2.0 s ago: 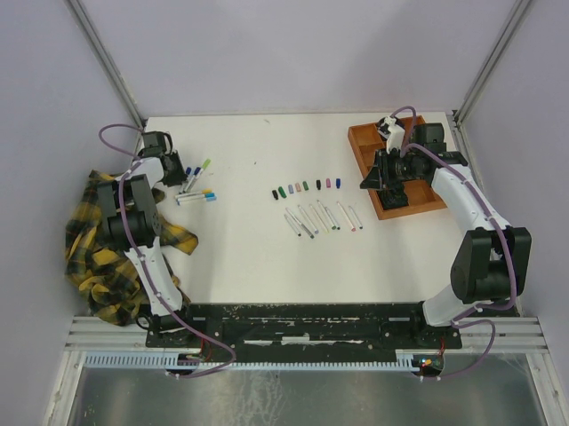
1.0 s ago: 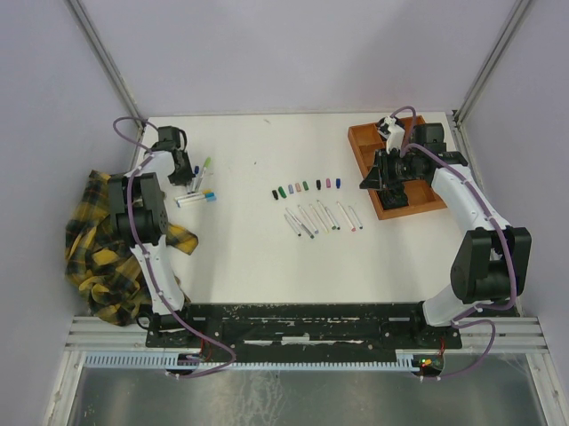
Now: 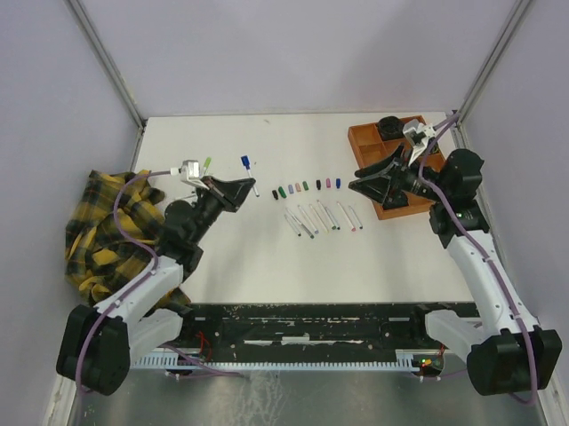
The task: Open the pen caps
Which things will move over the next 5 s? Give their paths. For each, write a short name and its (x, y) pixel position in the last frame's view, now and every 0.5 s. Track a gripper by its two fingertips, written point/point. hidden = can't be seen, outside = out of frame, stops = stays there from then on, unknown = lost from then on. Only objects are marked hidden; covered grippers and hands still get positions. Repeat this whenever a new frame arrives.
white pen with blue tip: (252, 177) (282, 200) (301, 205) (307, 207) (309, 206) (310, 205) (310, 212) (311, 214) (311, 215) (311, 213) (311, 209)
blue pen cap: (245, 162) (274, 183) (295, 188) (302, 190) (304, 188) (304, 187) (305, 193) hidden hidden hidden hidden
robot's left gripper: (251, 178)/(251, 178) (283, 201)/(283, 201) (305, 205)/(305, 205) (310, 209)/(310, 209) (309, 208)/(309, 208) (288, 197)/(299, 207) (298, 187)/(310, 193) (307, 191)/(314, 195) (309, 193)/(311, 194) stops
robot's right gripper: (349, 184)/(355, 173) (312, 213)/(314, 198) (303, 224)/(304, 215) (302, 224)/(303, 219) (302, 220)/(302, 220) (306, 217)/(306, 217) (308, 223)/(308, 223) (308, 224)/(308, 224) (308, 225)/(308, 225) (308, 221)/(309, 214) (307, 214)/(308, 209)

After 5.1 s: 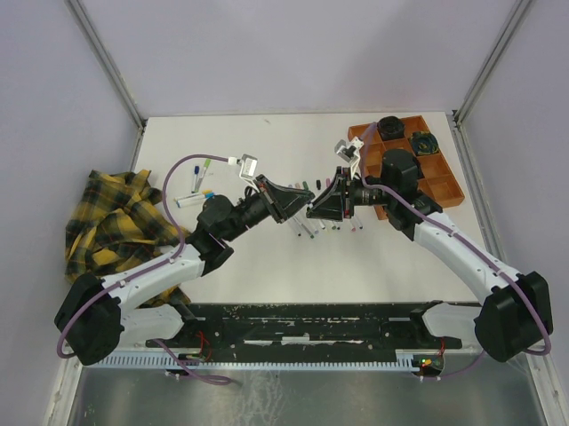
white pen with blue tip: (311, 209) (310, 209) (318, 206) (331, 204) (363, 205) (367, 211) (365, 214) stops
blue pen cap: hidden hidden hidden (257, 153) (263, 188) (264, 198) (268, 200) (284, 201) hidden hidden hidden
robot's left gripper: (312, 193)/(313, 193) (309, 190)/(310, 190) (262, 133)/(263, 133) (256, 148)/(256, 148) (262, 184)/(263, 184) (264, 193)/(264, 193) (265, 194)/(266, 194) (284, 197)/(284, 197) (318, 188)/(318, 188) (344, 179)/(346, 179) (342, 183)/(344, 183)
robot's right gripper: (307, 214)/(307, 209) (305, 213)/(305, 213) (304, 209)/(304, 209) (331, 200)/(331, 200) (360, 204)/(360, 204) (362, 211)/(364, 210) (361, 213)/(365, 212) (360, 212)/(365, 210) (367, 189)/(372, 187) (385, 174)/(390, 172) (388, 174)/(393, 173)

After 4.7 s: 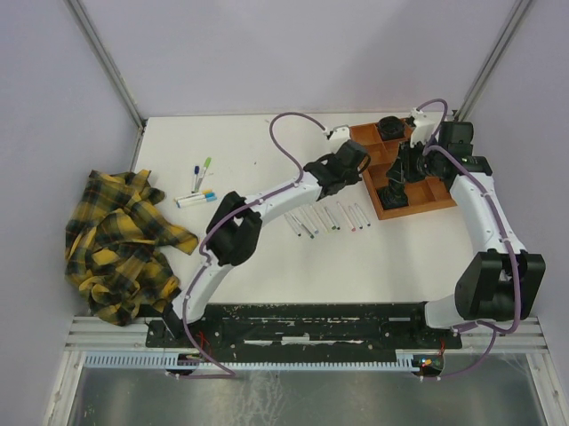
robot's left gripper: (350, 173)/(351, 173) (343, 183)/(344, 183) (346, 184)/(347, 184) (343, 184)/(347, 184) (346, 181)/(352, 180) (328, 169)/(337, 170) (248, 186)/(263, 185) (205, 163)/(219, 155) (193, 162)/(203, 158) (189, 172)/(196, 170) (194, 178)/(197, 177)
robot's right gripper: (387, 174)/(392, 172) (388, 174)/(393, 173) (388, 174)/(392, 173) (388, 174)/(393, 173) (388, 174)/(393, 173) (388, 175)/(392, 174) (385, 175)/(389, 175) (384, 175)/(388, 174) (378, 176)/(382, 175) stops

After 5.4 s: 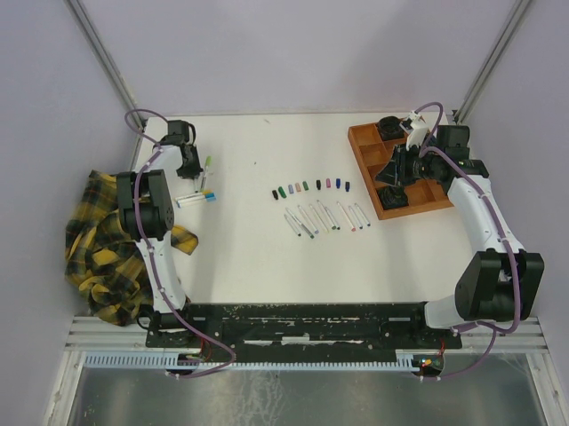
white pen with dark blue tip: (196, 178) (196, 159) (216, 150) (271, 173) (307, 197) (313, 203) (314, 206) (313, 206) (314, 210) stops
dark blue pen cap with white end: hidden hidden (211, 136) (265, 157) (300, 181) (308, 187) (310, 189) (308, 189) hidden hidden hidden
robot's left gripper: (195, 178)/(195, 177) (190, 173)/(190, 173) (209, 138)/(209, 138) (272, 171)/(272, 171) (308, 193)/(308, 193) (313, 198)/(313, 198) (314, 200)/(314, 200) (297, 197)/(305, 204) (302, 190)/(316, 196) (311, 195)/(317, 197) (312, 193)/(316, 195)
robot's right gripper: (376, 177)/(380, 176) (374, 178)/(378, 176) (363, 179)/(366, 177) (340, 188)/(345, 180) (315, 208)/(317, 198) (308, 216)/(310, 211) (308, 214)/(308, 214) (309, 215)/(309, 215) (310, 219)/(310, 219) stops

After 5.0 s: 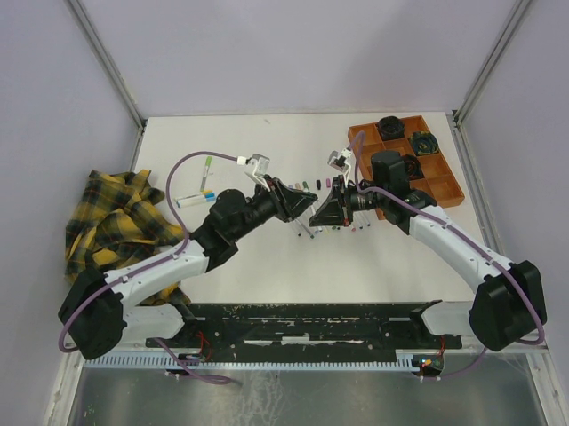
white pen with dark blue tip: (314, 212) (314, 212) (314, 212) (307, 203) (306, 215) (308, 221) (309, 221) (309, 221) (309, 221) (306, 228) (296, 229)
dark blue pen cap with white end: hidden hidden hidden (296, 178) (261, 154) hidden hidden hidden hidden (269, 197) (269, 197)
robot's left gripper: (311, 193)/(316, 195) (316, 195)/(317, 195) (314, 194)/(315, 194) (306, 183)/(308, 183) (259, 133)/(260, 132) (253, 197)/(255, 196) (264, 200)/(265, 199) (266, 200)/(268, 199) (266, 199)/(270, 196) (255, 194)/(260, 191) (232, 222)/(239, 220)
robot's right gripper: (310, 221)/(310, 221) (310, 221)/(310, 221) (309, 220)/(309, 220) (303, 211)/(303, 211) (302, 224)/(302, 224) (305, 228)/(305, 228) (306, 230)/(306, 230) (306, 229)/(306, 229) (306, 229)/(306, 229) (303, 232)/(303, 232) (288, 239)/(288, 239)

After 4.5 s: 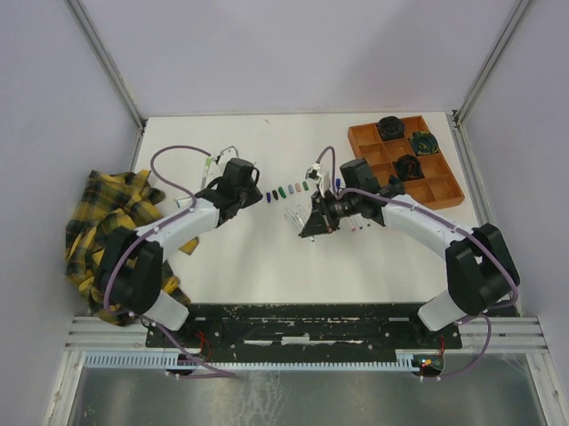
white pen with dark blue tip: (306, 228) (296, 230) (288, 230) stops
white pen with light green cap: (205, 173) (205, 173) (205, 173) (205, 173) (205, 173) (205, 173) (205, 173) (205, 173) (206, 173) (208, 172) (224, 161)
robot's left gripper: (253, 194)/(258, 192) (231, 221)/(239, 219) (226, 227)/(233, 225) (227, 231)/(234, 229) (228, 233)/(237, 230) (210, 209)/(231, 203) (204, 169)/(218, 164) (200, 174)/(209, 172) (205, 175)/(208, 174) (209, 175)/(209, 175) (220, 157)/(221, 157)
robot's right gripper: (302, 233)/(302, 233) (287, 239)/(287, 239) (287, 231)/(288, 231) (290, 233)/(294, 230) (287, 234)/(294, 229) (297, 205)/(305, 194) (308, 224)/(312, 210) (313, 219)/(316, 206) stops

